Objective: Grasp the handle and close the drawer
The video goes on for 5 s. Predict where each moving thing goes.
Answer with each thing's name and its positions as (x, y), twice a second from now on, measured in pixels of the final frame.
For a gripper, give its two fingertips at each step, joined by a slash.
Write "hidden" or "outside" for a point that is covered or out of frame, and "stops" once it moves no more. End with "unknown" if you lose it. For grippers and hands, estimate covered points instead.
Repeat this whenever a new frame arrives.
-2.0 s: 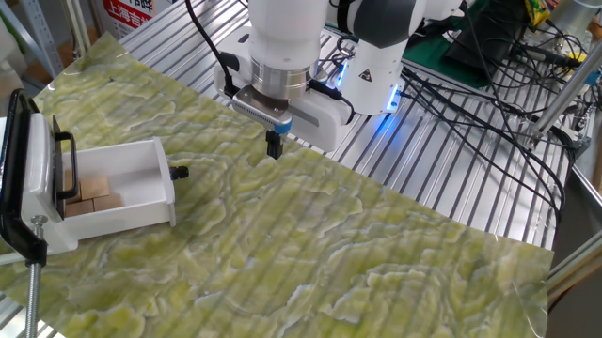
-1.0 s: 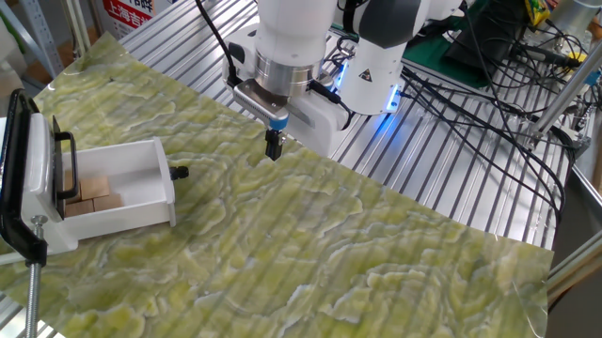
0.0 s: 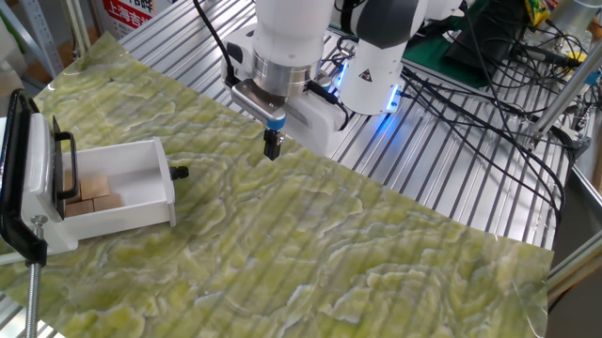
gripper: (271, 155)/(271, 155) (267, 154)/(267, 154) (258, 153)/(258, 153) (247, 158)/(247, 158) (240, 159)/(240, 159) (239, 162)/(239, 162) (239, 163)/(239, 163) (242, 164)/(242, 164) (240, 162)/(240, 162) (218, 166)/(218, 166) (197, 161)/(197, 161)

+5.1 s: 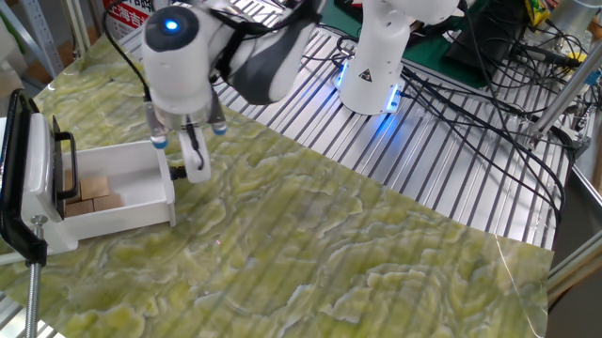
gripper: (195, 161)/(195, 161) (182, 161)/(182, 161) (191, 163)/(191, 163) (187, 161)/(187, 161) (188, 162)/(188, 162) (188, 162)/(188, 162) (188, 162)/(188, 162) (187, 159)/(189, 166) (184, 148)/(195, 182) (184, 155)/(195, 188) (181, 155)/(193, 188)

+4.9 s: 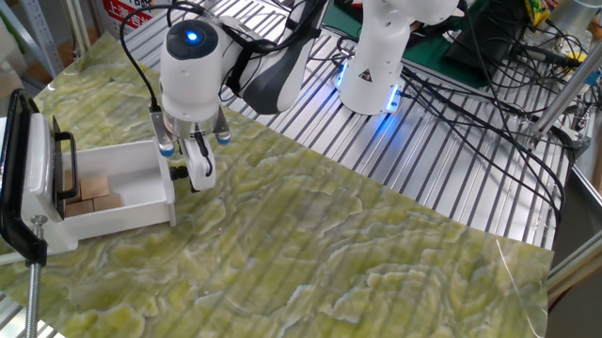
white drawer with black knob: (119, 189) (119, 189) (119, 189) (119, 189) (119, 189) (119, 189) (116, 189) (113, 190) (109, 190) (105, 191) (100, 192)
gripper: (183, 155)/(194, 188) (178, 156)/(190, 188) (177, 157)/(189, 189) (177, 157)/(189, 189) (177, 157)/(189, 189) (177, 157)/(189, 189) (179, 170)/(181, 176) (177, 170)/(179, 177) (175, 171)/(177, 178) (170, 172)/(172, 179) (167, 172)/(169, 179)

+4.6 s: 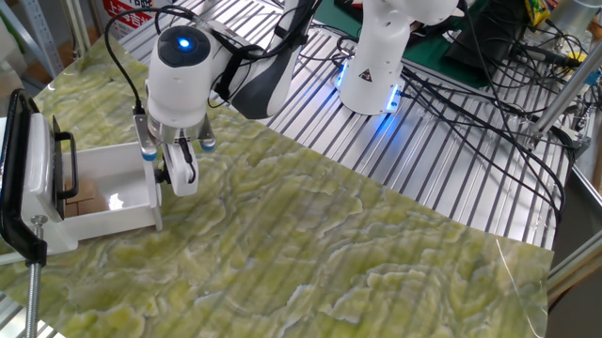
white drawer with black knob: (104, 192) (99, 192) (94, 193) (88, 193) (86, 193) (83, 194) (79, 194) (75, 194) (72, 195) stops
gripper: (169, 172)/(171, 179) (163, 173)/(165, 179) (159, 173)/(161, 179) (151, 173)/(153, 179) (148, 173)/(150, 180) (143, 173)/(145, 180) (138, 173)/(140, 180) (134, 173)/(136, 179) (133, 174)/(134, 181) stops

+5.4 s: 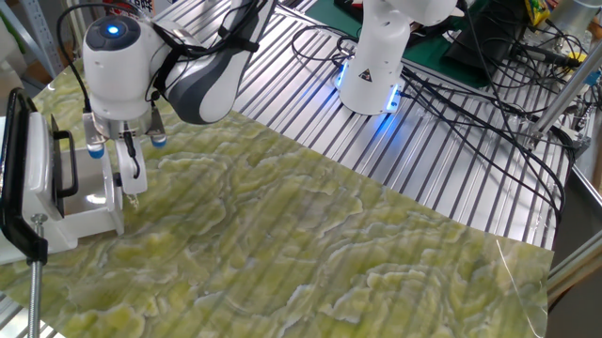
white drawer with black knob: (67, 196) (62, 196) (56, 197) (52, 198) (51, 198) (40, 199) (31, 201) stops
gripper: (128, 175)/(130, 182) (124, 176)/(126, 182) (114, 176)/(115, 183) (109, 176)/(110, 183) (112, 178)/(113, 184) (99, 178)/(99, 185) (86, 183)/(86, 189) stops

